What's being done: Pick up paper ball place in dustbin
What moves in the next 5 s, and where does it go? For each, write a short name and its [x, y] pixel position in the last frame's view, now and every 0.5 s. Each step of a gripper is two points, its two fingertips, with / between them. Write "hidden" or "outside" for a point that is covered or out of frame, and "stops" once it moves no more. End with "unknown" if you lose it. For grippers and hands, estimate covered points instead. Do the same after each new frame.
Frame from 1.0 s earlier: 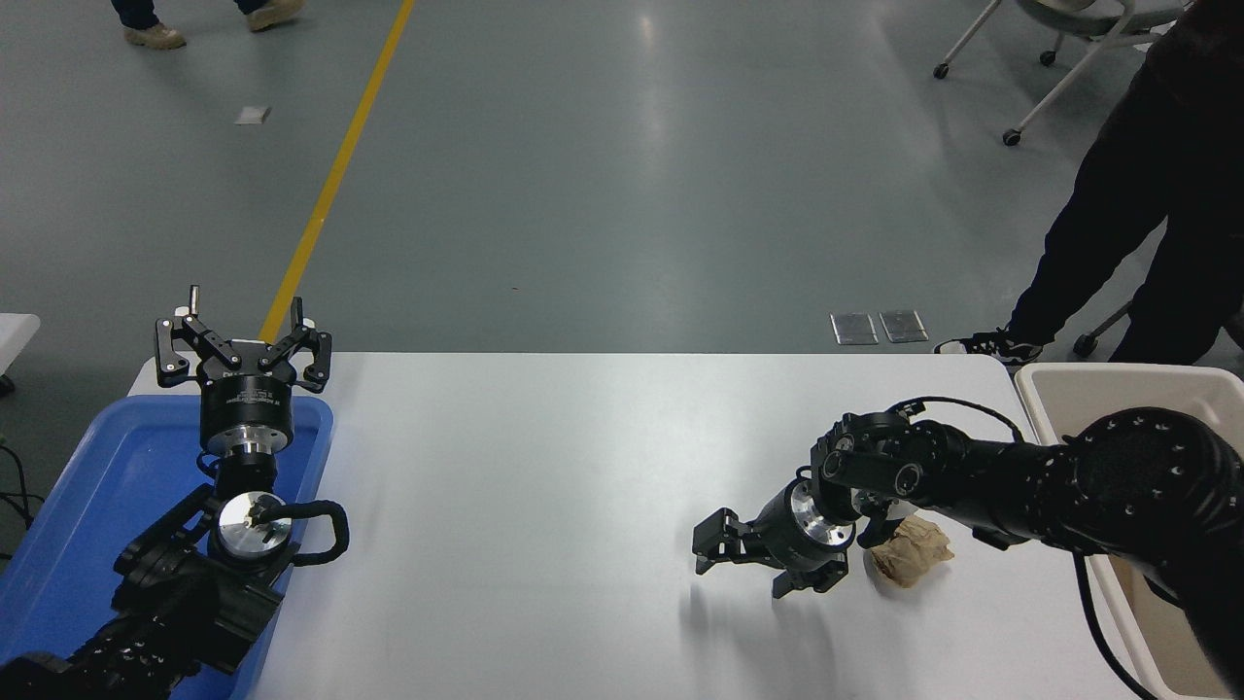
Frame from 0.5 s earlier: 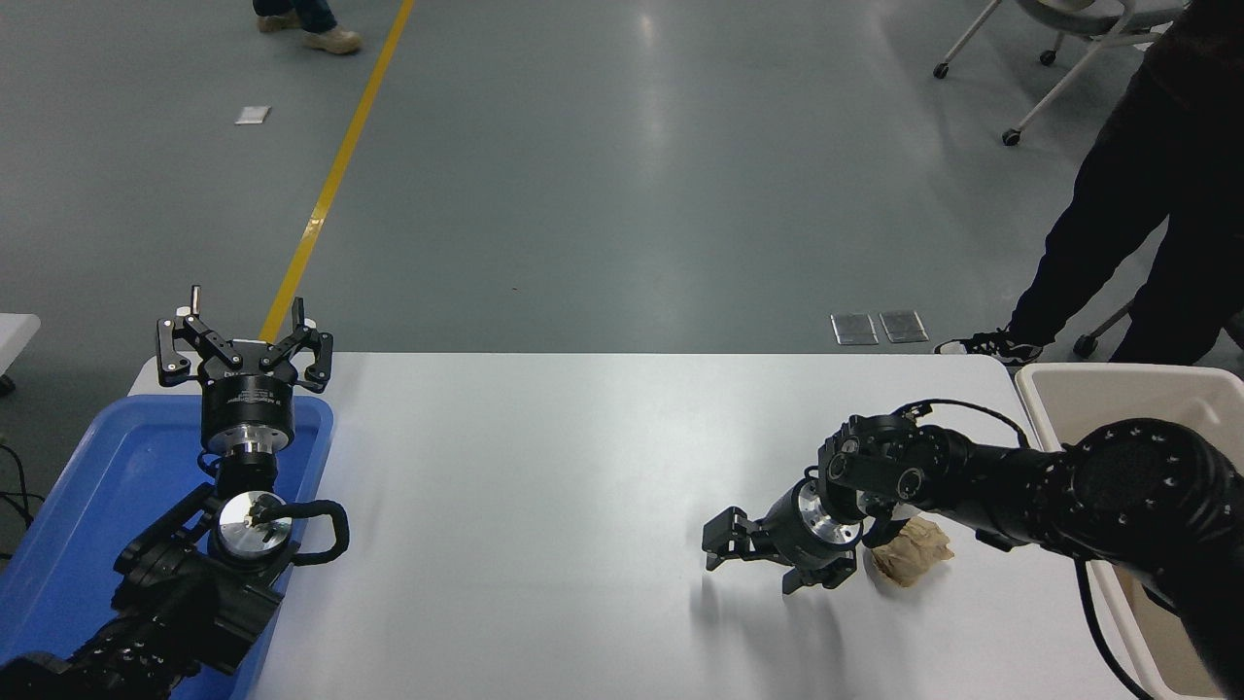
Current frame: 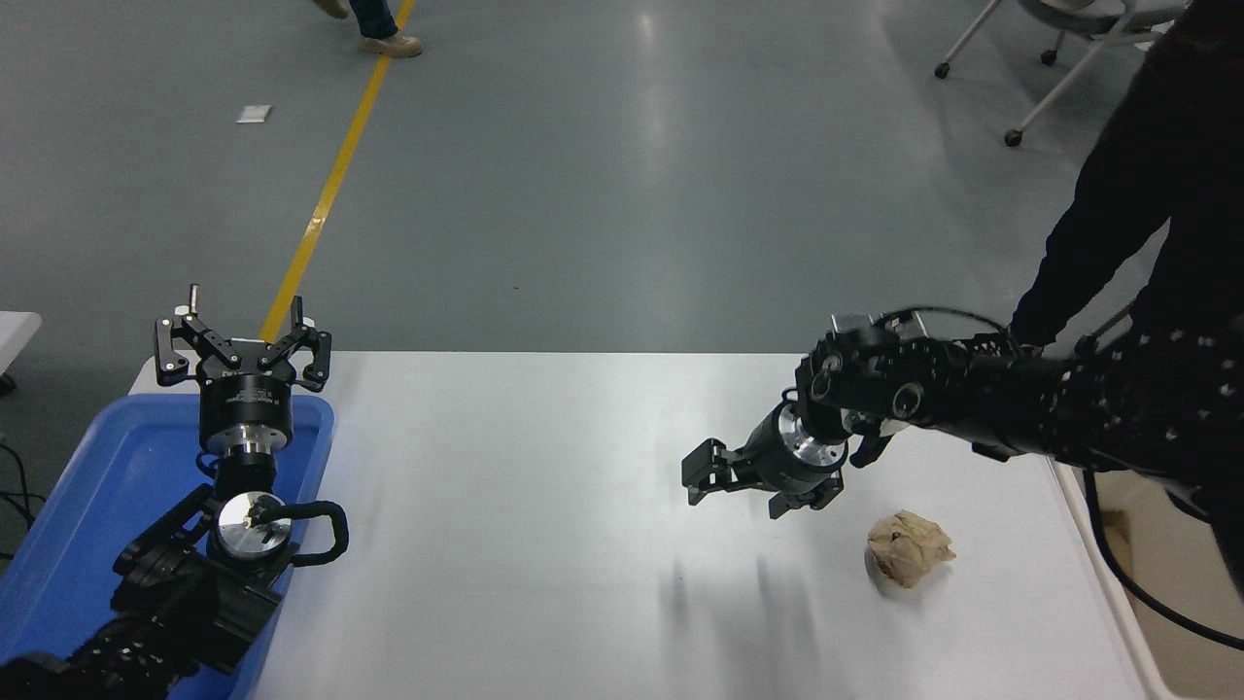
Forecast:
crumpled brown paper ball: [908, 548] [908, 548] [908, 548] [908, 548] [908, 548] [907, 548] [899, 543] [965, 469] [1068, 319] [1223, 280] hidden
robot's right gripper: [707, 468]/[782, 480] [841, 301]/[934, 310] [1005, 312]/[1124, 304] [957, 397]/[1059, 386] [908, 491]/[992, 484] [879, 536]/[959, 537] [906, 541]/[906, 541] [966, 465]/[966, 465] [1077, 302]/[1077, 302] outside outside

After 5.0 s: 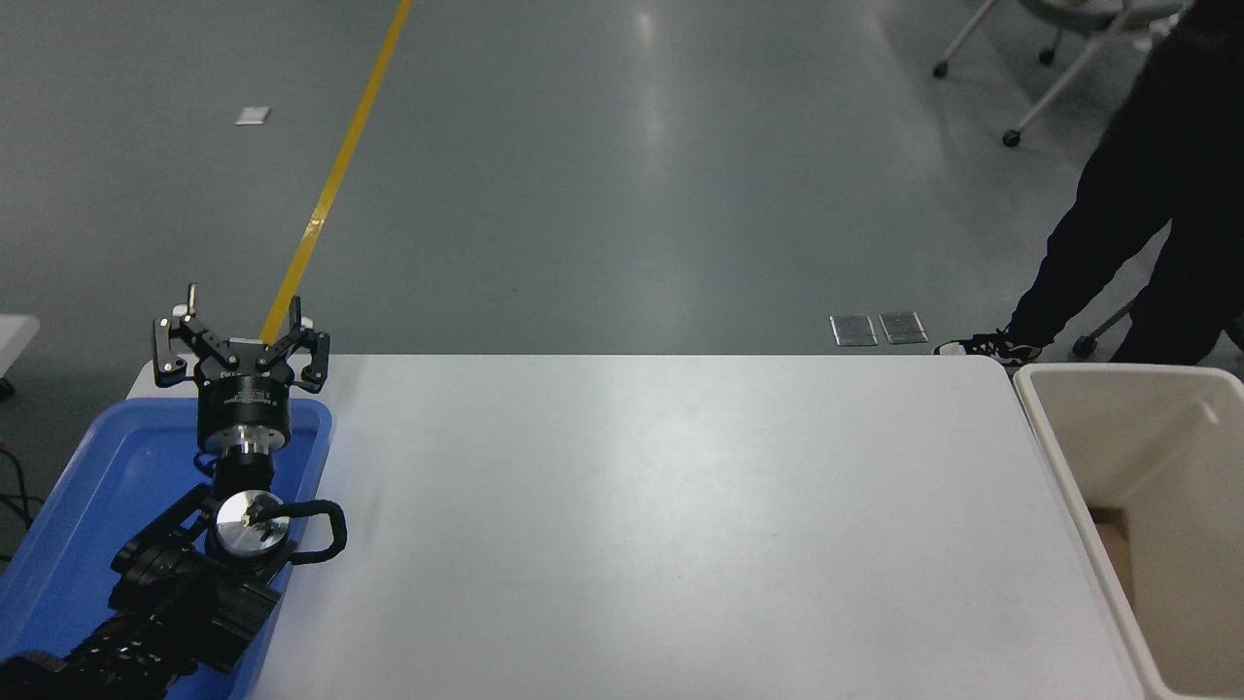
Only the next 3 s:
robot's right gripper: outside outside [1174, 523]/outside [1192, 472]/outside [1105, 375]/[1196, 411] [942, 328]/[1034, 352] [881, 382]/[985, 389]

